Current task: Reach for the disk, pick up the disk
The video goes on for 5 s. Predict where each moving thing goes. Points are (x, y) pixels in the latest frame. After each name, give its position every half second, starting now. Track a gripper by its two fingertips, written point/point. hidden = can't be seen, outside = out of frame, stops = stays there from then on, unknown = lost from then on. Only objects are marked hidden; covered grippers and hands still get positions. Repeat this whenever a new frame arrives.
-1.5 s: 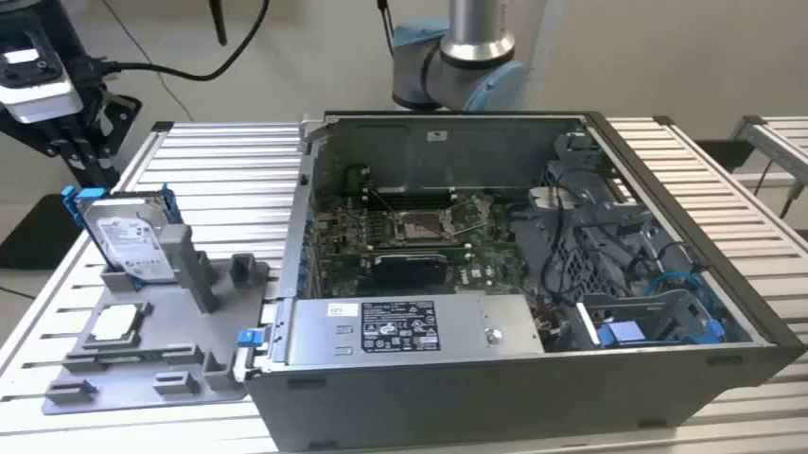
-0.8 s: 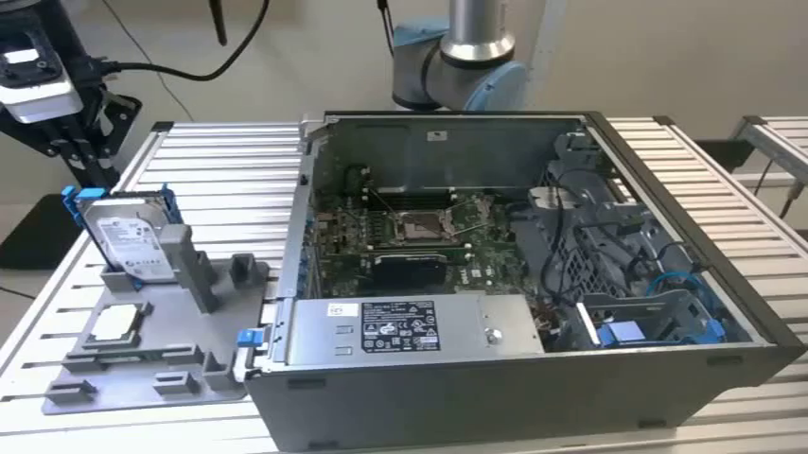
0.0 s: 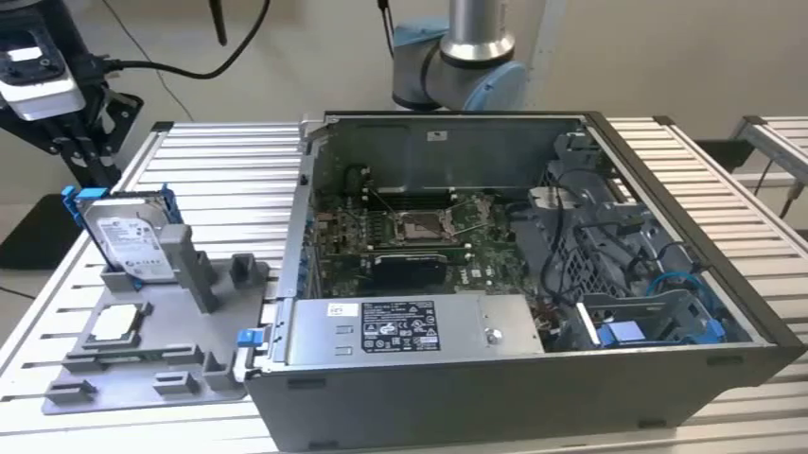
gripper: (127, 195)/(127, 195) (122, 184)/(122, 184) (100, 184)/(100, 184) (88, 183)/(88, 183) stops

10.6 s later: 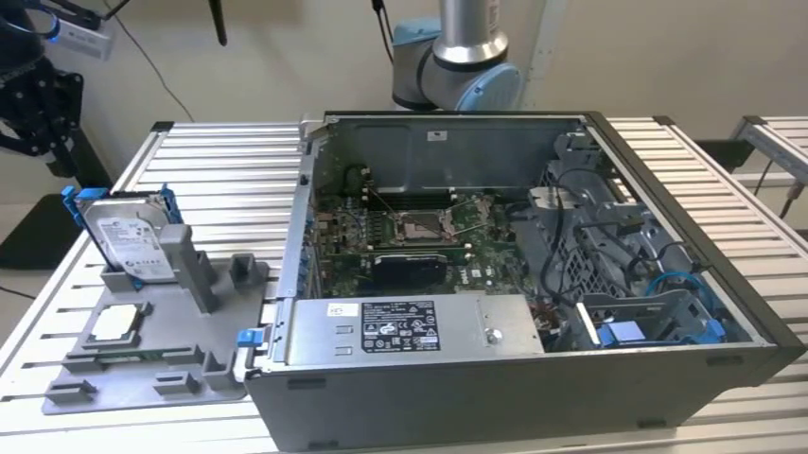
gripper: (81, 187)/(81, 187) (81, 188)/(81, 188) (81, 188)/(81, 188) (81, 188)/(81, 188) (85, 190)/(85, 190) (92, 193)/(92, 193) (95, 195)/(95, 195) (95, 195)/(95, 195) (95, 195)/(95, 195) (100, 162)/(78, 214) (103, 168)/(82, 219)

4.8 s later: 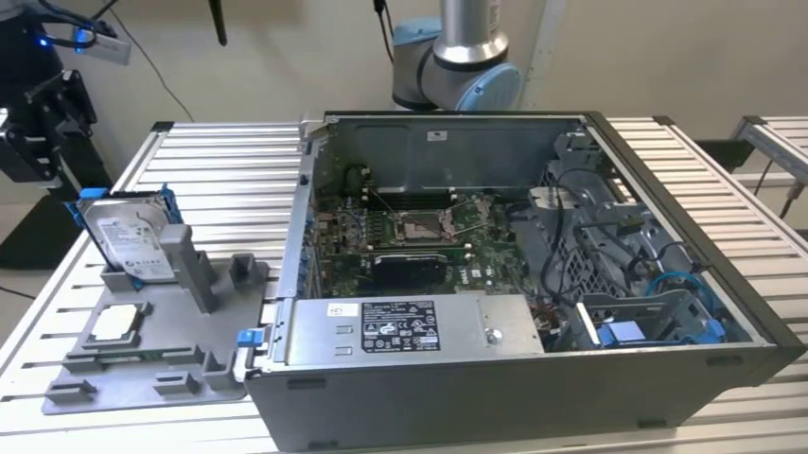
gripper: (102, 165)/(80, 217) (105, 171)/(84, 223) (109, 177)/(89, 228) (113, 182)/(94, 234) (117, 188)/(98, 239) (120, 193)/(102, 245) (123, 199)/(106, 250) (126, 203)/(109, 254) (129, 208)/(112, 258) (125, 240)/(125, 240) (126, 240)/(126, 240)

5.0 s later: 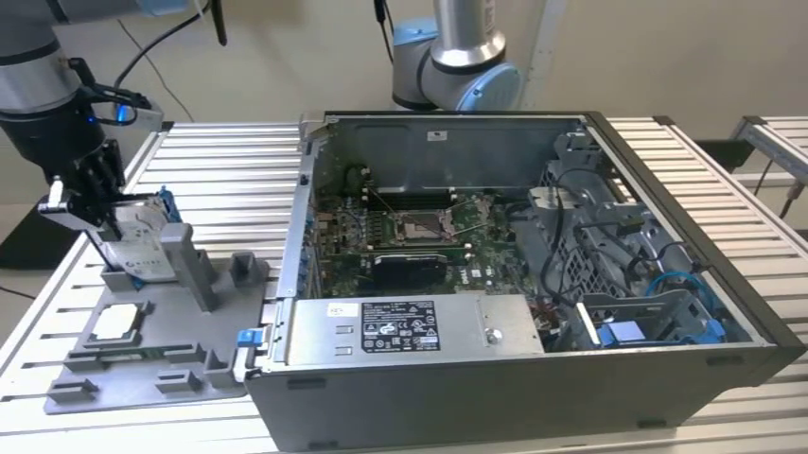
hard disk in blue caddy: (135, 238) (135, 238) (135, 238) (135, 238) (135, 238) (135, 238) (135, 238) (132, 234) (129, 228) (125, 222) (123, 217)
gripper: (126, 240)/(126, 240) (126, 240)/(126, 240) (126, 240)/(126, 240) (126, 240)/(126, 240) (126, 241)/(126, 241) (126, 241)/(126, 241) (126, 241)/(126, 241) (123, 237)/(123, 237) (120, 230)/(120, 230) (116, 224)/(116, 224) (113, 219)/(113, 219)

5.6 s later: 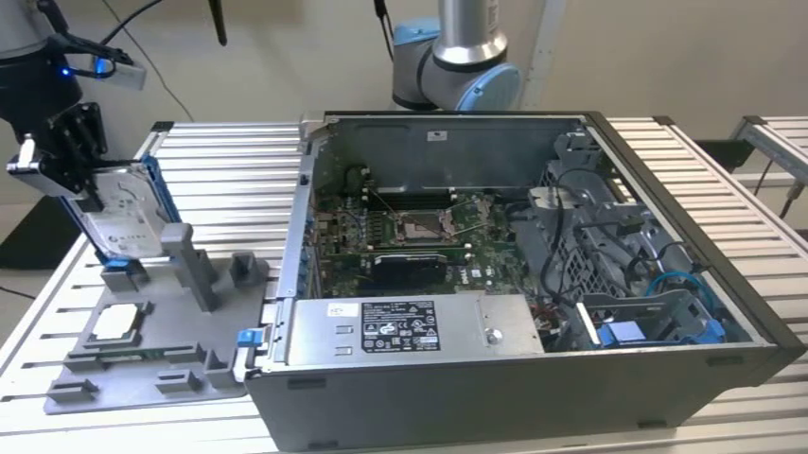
hard disk in blue caddy: (120, 212) (117, 207) (114, 201) (110, 193) (107, 187) (104, 181) (102, 176) (99, 171) (96, 166) (93, 160) (91, 156)
gripper: (110, 213)/(110, 213) (107, 209)/(107, 209) (102, 200)/(102, 200) (99, 195)/(99, 195) (96, 189)/(96, 189) (93, 184)/(93, 184) (90, 179)/(90, 179) (87, 174)/(87, 174) (85, 170)/(85, 170) (81, 163)/(81, 163) (77, 157)/(77, 157)

